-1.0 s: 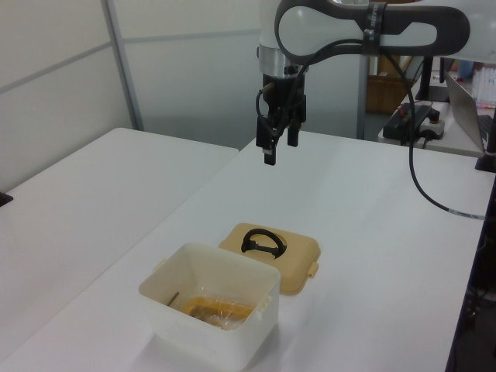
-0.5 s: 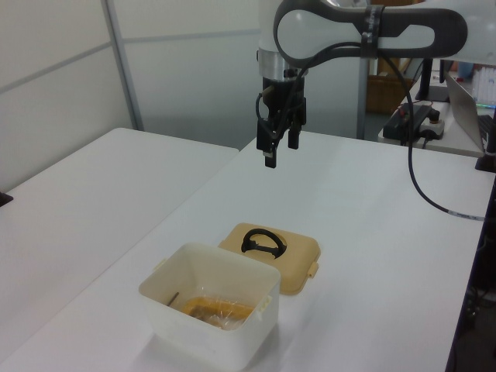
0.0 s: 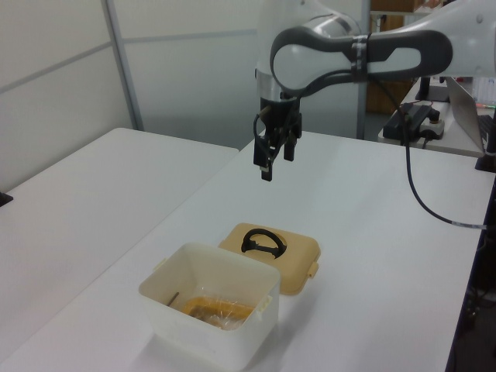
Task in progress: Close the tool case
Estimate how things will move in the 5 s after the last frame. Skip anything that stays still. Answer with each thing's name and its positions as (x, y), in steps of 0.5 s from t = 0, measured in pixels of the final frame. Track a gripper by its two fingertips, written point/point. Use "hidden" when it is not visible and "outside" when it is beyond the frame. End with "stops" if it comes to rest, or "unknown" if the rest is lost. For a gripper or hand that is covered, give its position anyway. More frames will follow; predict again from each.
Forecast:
tan lid with black handle: (267, 257) (267, 257) (267, 257) (267, 257) (267, 257) (267, 257) (267, 256) (267, 253) (272, 233) (276, 201) (251, 221)
gripper: (288, 161)/(267, 179) (278, 178)/(258, 197) (280, 184)/(260, 204) (280, 202)/(264, 222) (274, 218)/(260, 240) (275, 226)/(262, 247) (271, 230)/(263, 243) (263, 232)/(262, 235) (262, 222)/(261, 225) (281, 162)/(279, 164) (248, 192)/(245, 195)

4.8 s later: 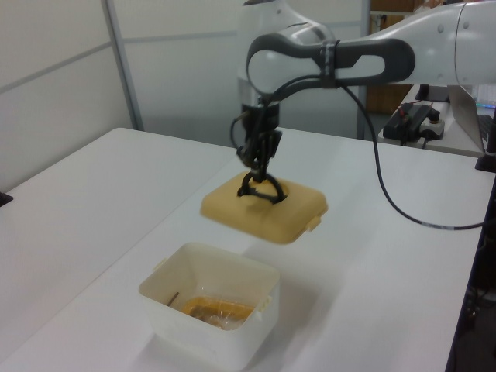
tan lid with black handle: (263, 207) (229, 245) (217, 263) (214, 273) (215, 277) stops
gripper: (262, 178)/(259, 180) (222, 217)/(219, 219) (211, 234)/(207, 237) (207, 239)/(204, 242) (210, 246)/(206, 249) (218, 235)/(199, 252) (255, 166)/(226, 184) (278, 137)/(249, 152) (285, 140)/(256, 155) (290, 143)/(261, 158) unknown

